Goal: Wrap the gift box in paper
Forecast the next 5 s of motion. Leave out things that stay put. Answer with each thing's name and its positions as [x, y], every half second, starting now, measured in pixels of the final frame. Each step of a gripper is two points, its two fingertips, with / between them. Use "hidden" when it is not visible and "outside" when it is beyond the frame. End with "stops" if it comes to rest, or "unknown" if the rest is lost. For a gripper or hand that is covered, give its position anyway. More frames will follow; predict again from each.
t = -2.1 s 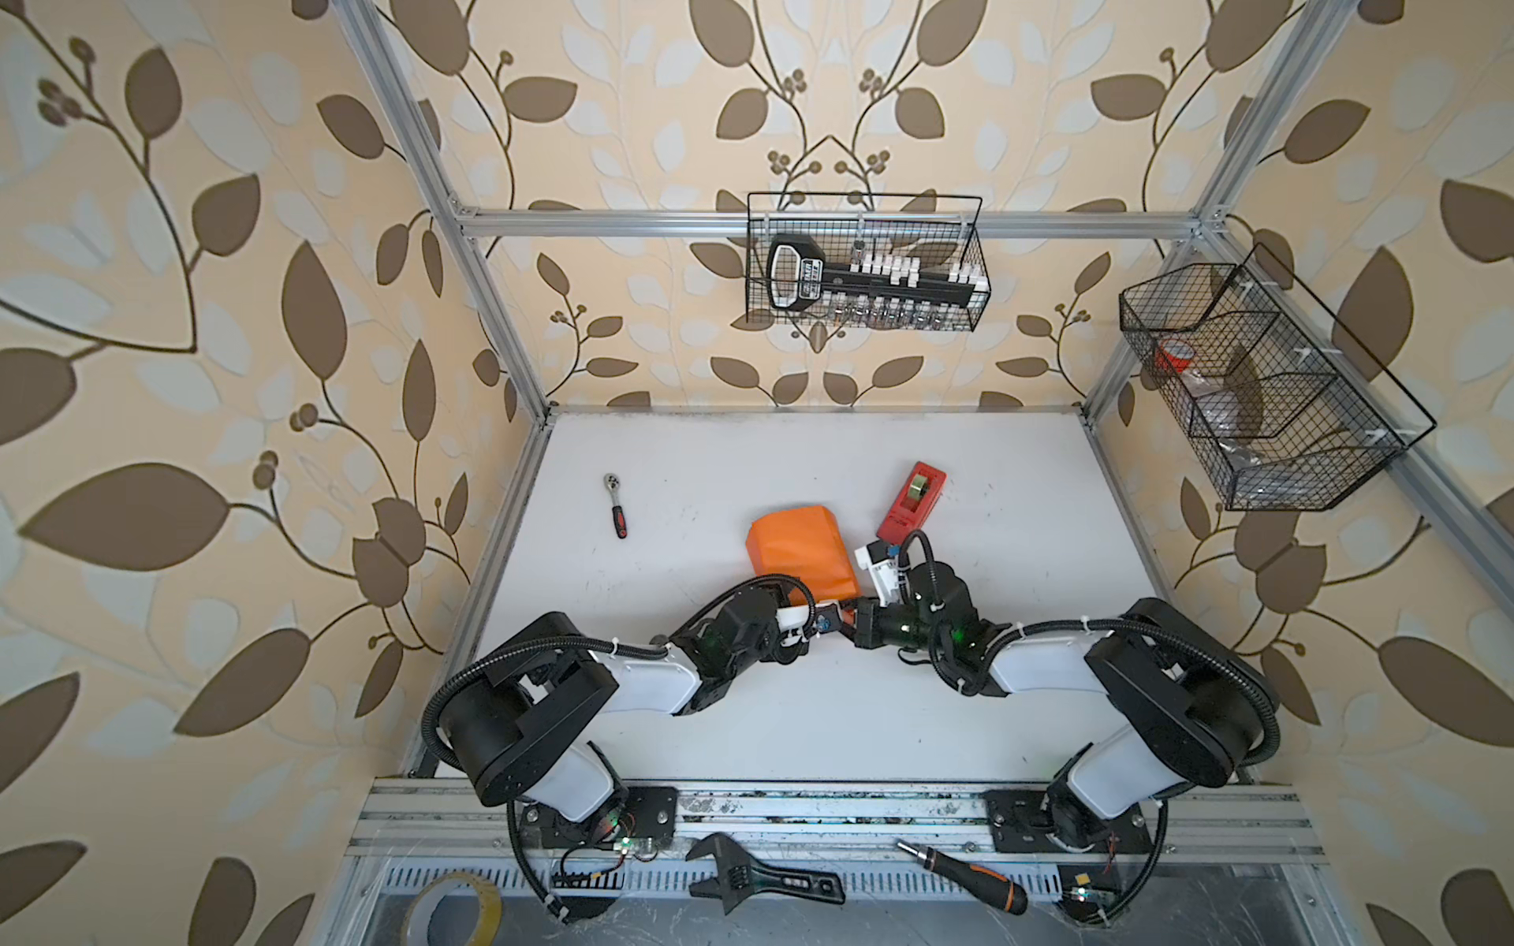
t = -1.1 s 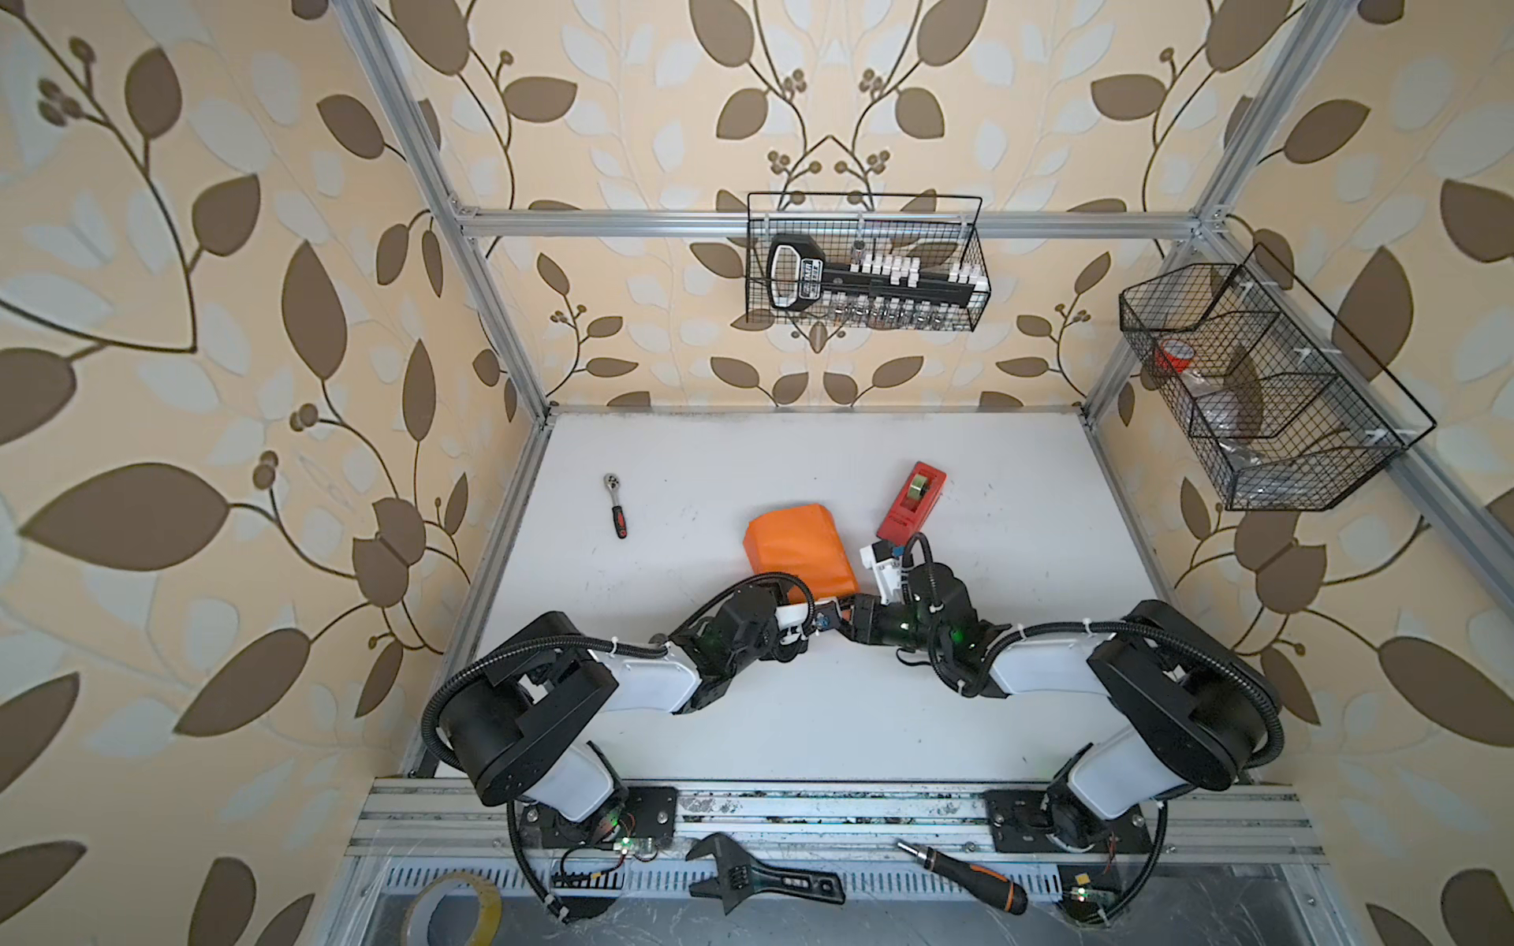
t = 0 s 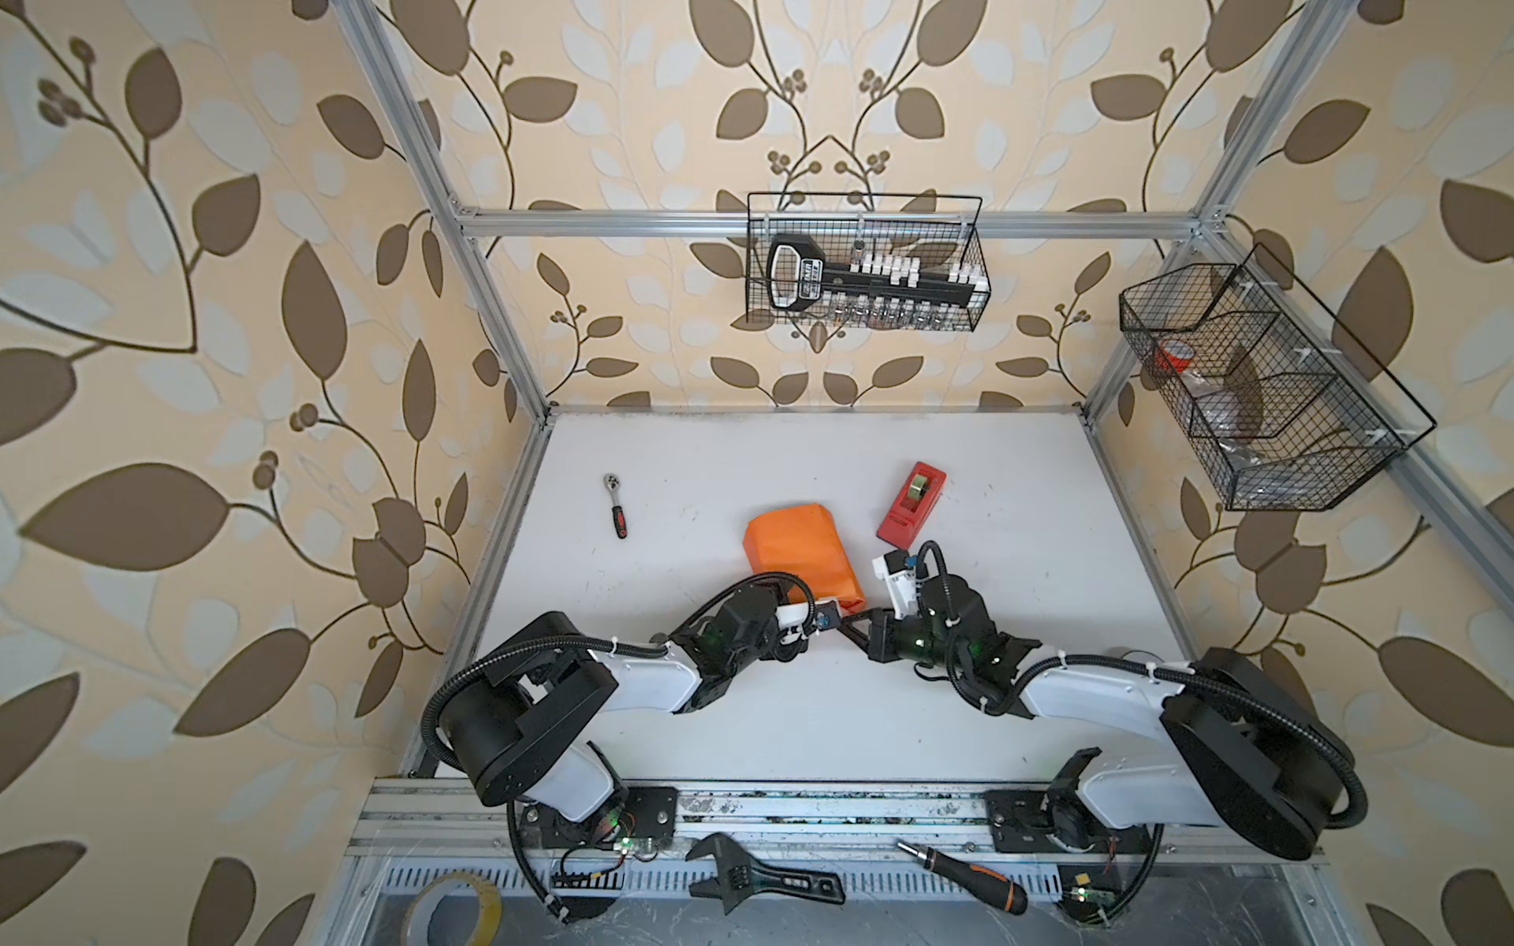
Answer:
gift box in orange wrapping paper: [802, 563] [800, 563] [800, 563] [800, 563] [800, 563] [800, 564] [800, 565] [805, 578] [815, 604] [816, 617] [816, 617]
left gripper: [797, 605]/[792, 610] [797, 603]/[792, 608] [797, 603]/[792, 608] [797, 603]/[792, 608] [797, 601]/[792, 606] [793, 589]/[787, 600] [790, 577]/[783, 593] [796, 582]/[786, 600] [809, 609]/[795, 626] [810, 636]/[797, 653] [811, 663]/[802, 676]
right gripper: [835, 622]/[842, 629] [826, 608]/[833, 620] [842, 610]/[847, 617] [834, 606]/[840, 616] [827, 600]/[835, 612] [824, 584]/[833, 598] [821, 568]/[831, 583] [824, 577]/[836, 592] [836, 616]/[847, 631] [843, 638]/[853, 654] [840, 650]/[849, 665]

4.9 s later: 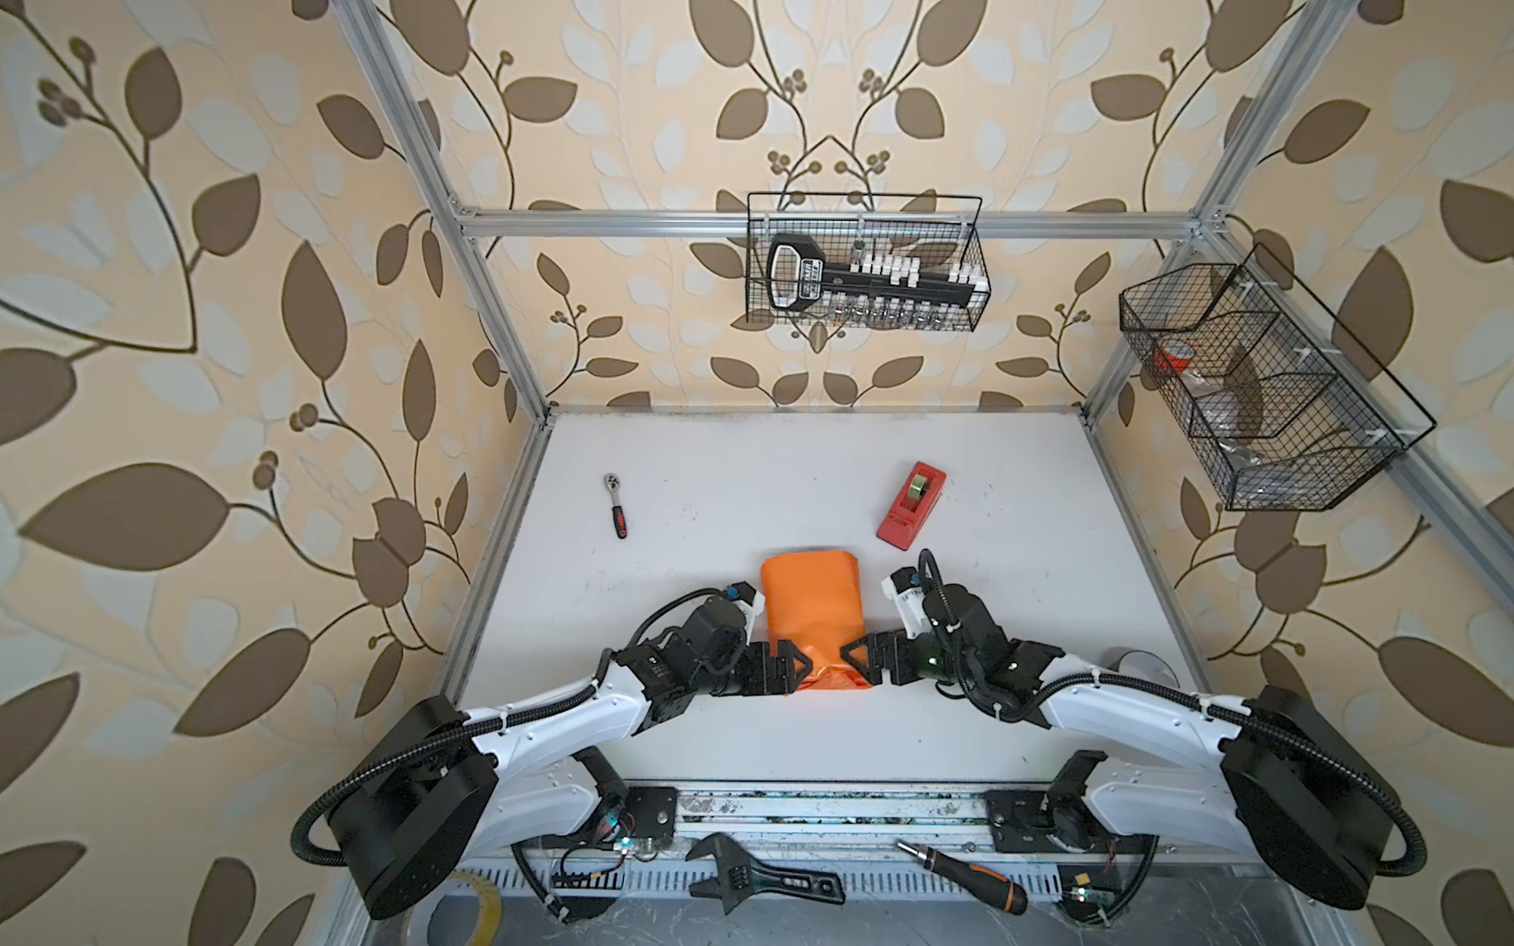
left gripper: [811, 665]/[802, 676] [811, 657]/[802, 674] [802, 650]/[792, 669] [799, 624]/[788, 642] [803, 600]/[790, 618] [812, 582]/[795, 601] [814, 572]/[795, 591] [816, 562]/[797, 583] [816, 556]/[797, 579] [817, 560]/[798, 584] [823, 577]/[804, 600]
right gripper: [840, 650]/[849, 665] [840, 650]/[849, 665] [833, 660]/[842, 672] [837, 626]/[848, 641] [831, 600]/[844, 617] [821, 586]/[835, 603] [823, 575]/[837, 591] [827, 563]/[841, 581] [828, 556]/[844, 577] [829, 563]/[845, 585] [836, 584]/[851, 605]

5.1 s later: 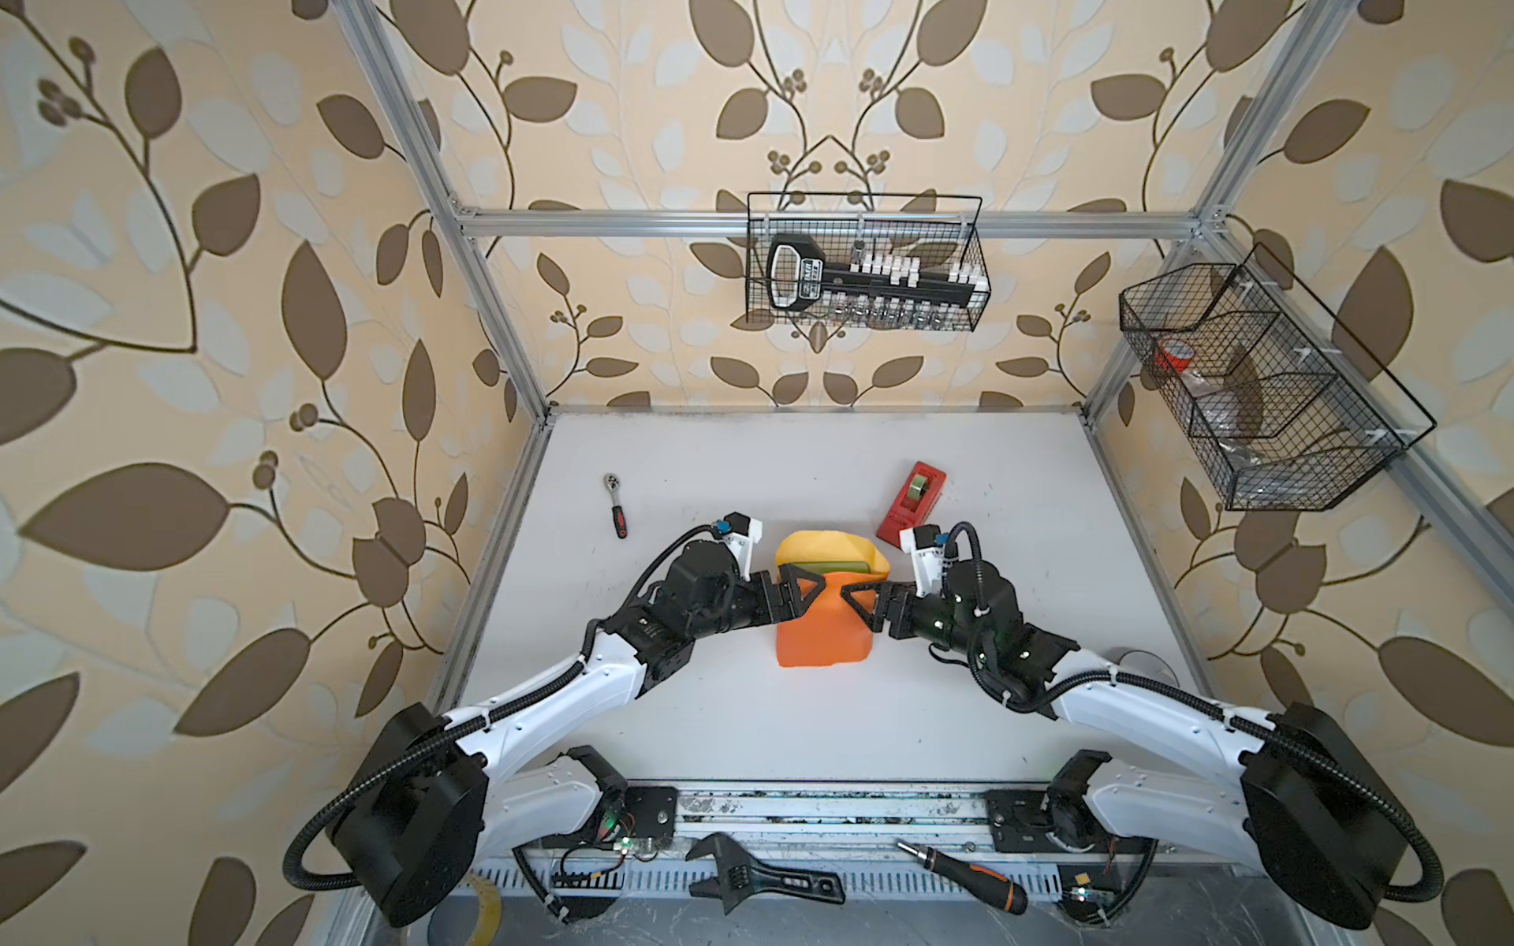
gift box in orange wrapping paper: [826, 598] [826, 598] [826, 598] [825, 596] [823, 590] [818, 566] [818, 544] [818, 544] [816, 544] [816, 550] [814, 573]
left gripper: [826, 582]/[807, 605] [815, 586]/[801, 608] [818, 578]/[804, 601] [818, 588]/[804, 610] [814, 581]/[804, 605] [813, 570]/[803, 595] [800, 532]/[788, 553] [812, 501]/[795, 520] [818, 496]/[799, 515] [816, 490]/[798, 511] [823, 527]/[802, 550]
right gripper: [840, 589]/[854, 610] [842, 591]/[856, 612] [842, 588]/[856, 610] [842, 582]/[856, 603] [840, 581]/[854, 604] [844, 595]/[856, 614] [841, 547]/[852, 565] [818, 517]/[830, 534] [812, 511]/[828, 530] [818, 509]/[834, 530] [820, 539]/[839, 561]

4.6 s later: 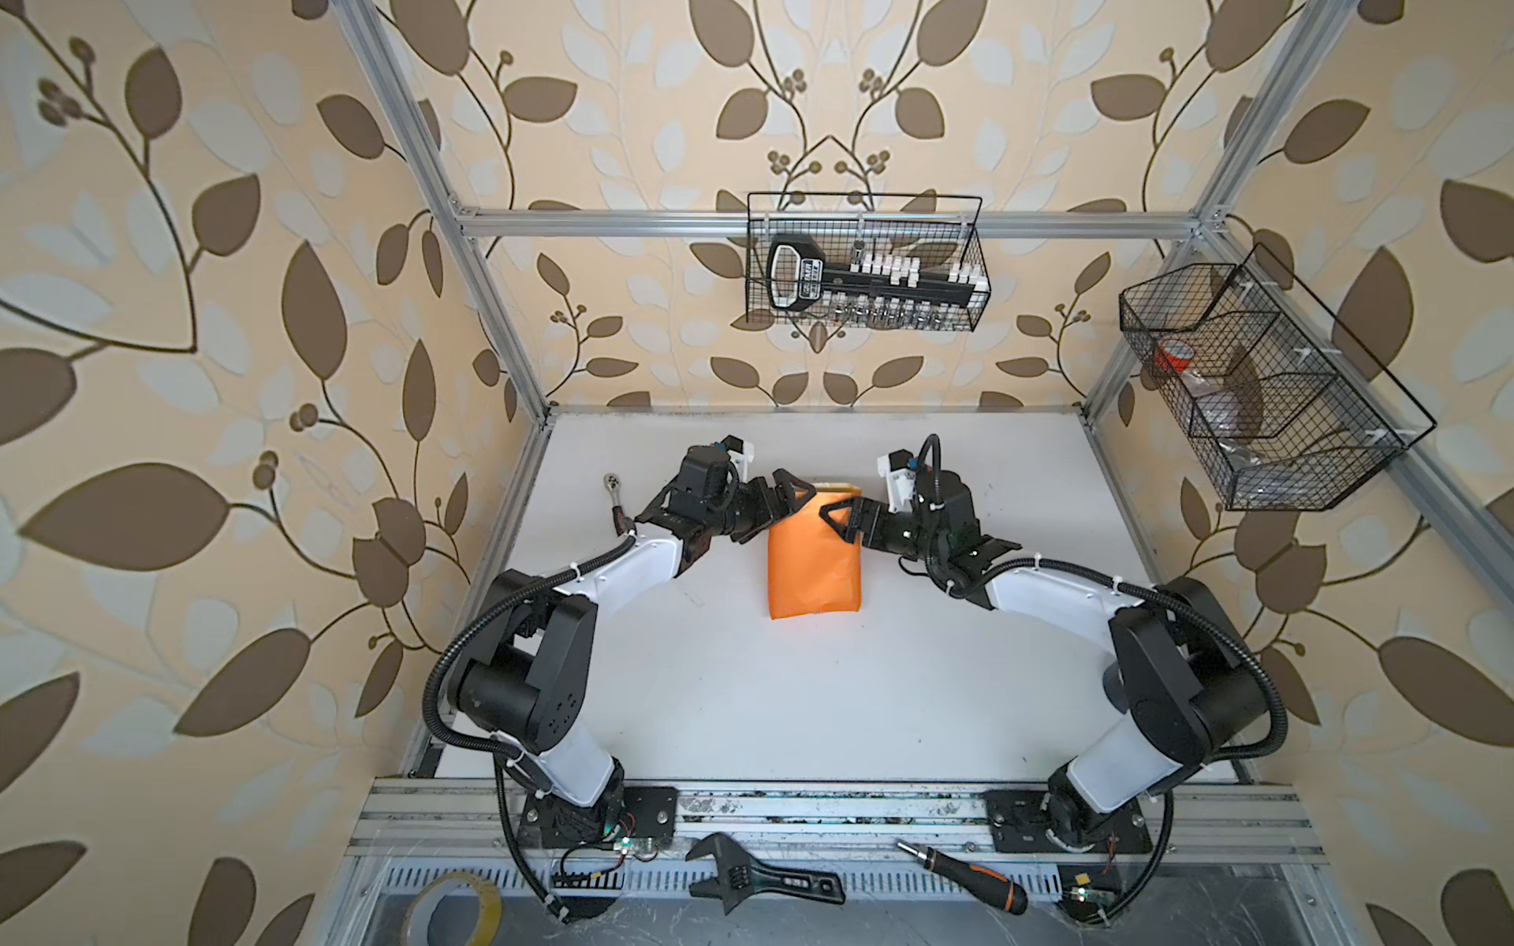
gift box in orange wrapping paper: [816, 551] [814, 577] stops
left gripper: [816, 490]/[797, 511] [824, 533]/[803, 556] [803, 549]/[785, 575] [803, 562]/[787, 587] [809, 575]/[795, 598] [810, 568]/[796, 592] [808, 563]/[795, 587] [803, 560]/[792, 584] stops
right gripper: [818, 508]/[835, 530] [820, 544]/[839, 565] [825, 559]/[842, 582] [826, 562]/[842, 584] [826, 563]/[842, 584] [826, 561]/[842, 584] [825, 561]/[842, 584] [824, 561]/[840, 582] [821, 556]/[838, 578] [816, 544]/[835, 570] [828, 558]/[845, 579]

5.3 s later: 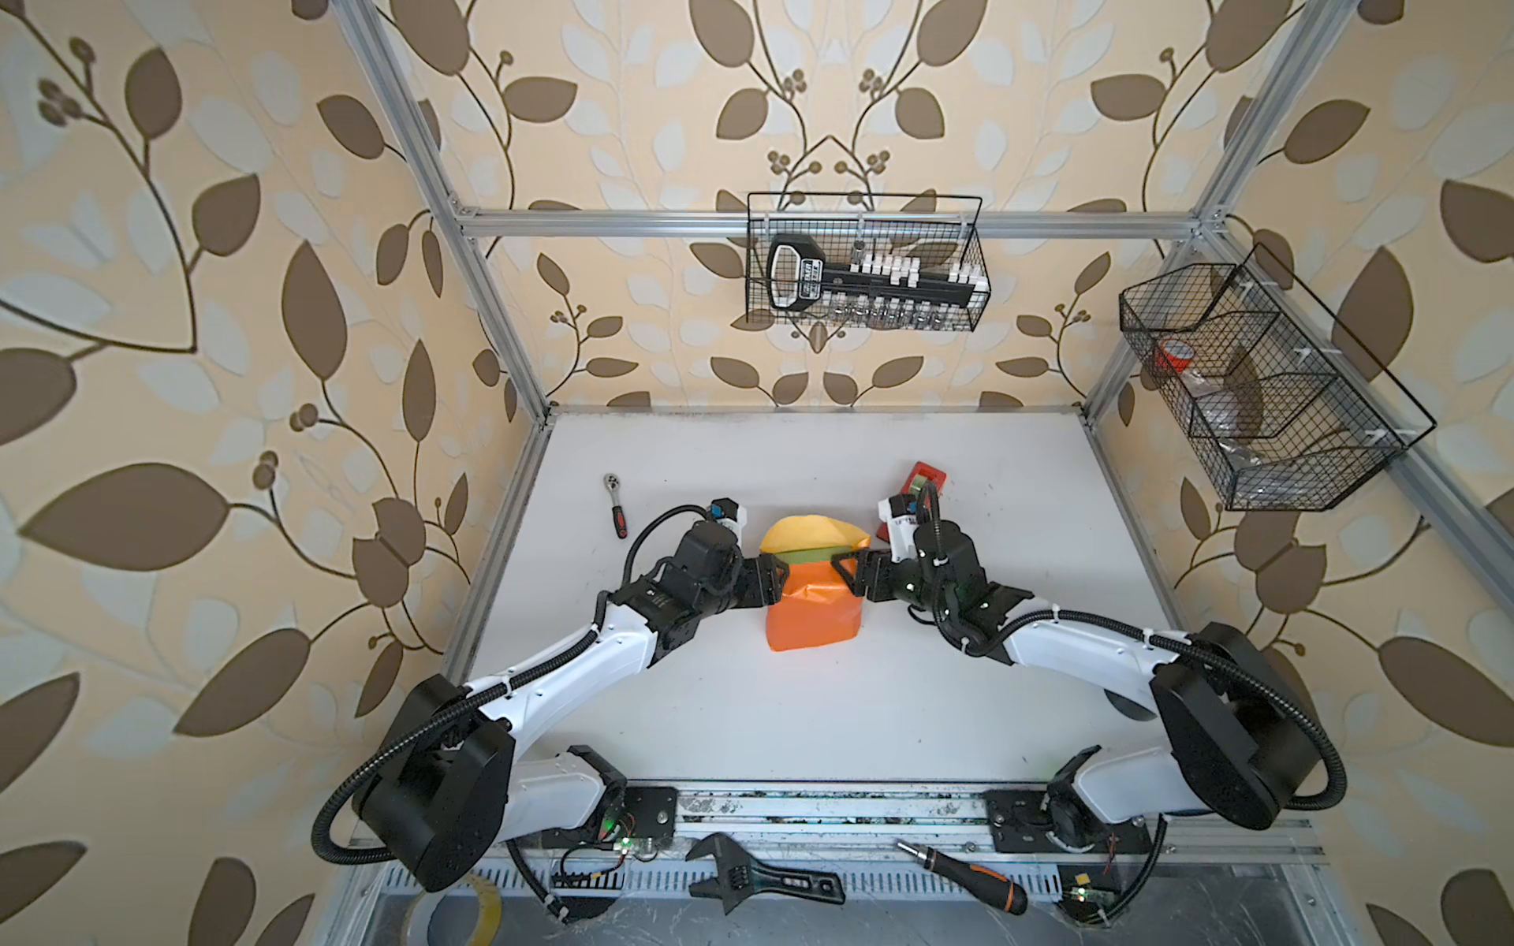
right gripper: [830, 558]/[847, 579] [835, 555]/[850, 578] [837, 553]/[852, 577] [842, 552]/[856, 576] [847, 557]/[859, 580] [850, 566]/[861, 590] [855, 570]/[865, 594] [859, 556]/[874, 584] [862, 555]/[878, 582] [864, 565]/[878, 588] [866, 575]/[878, 593]

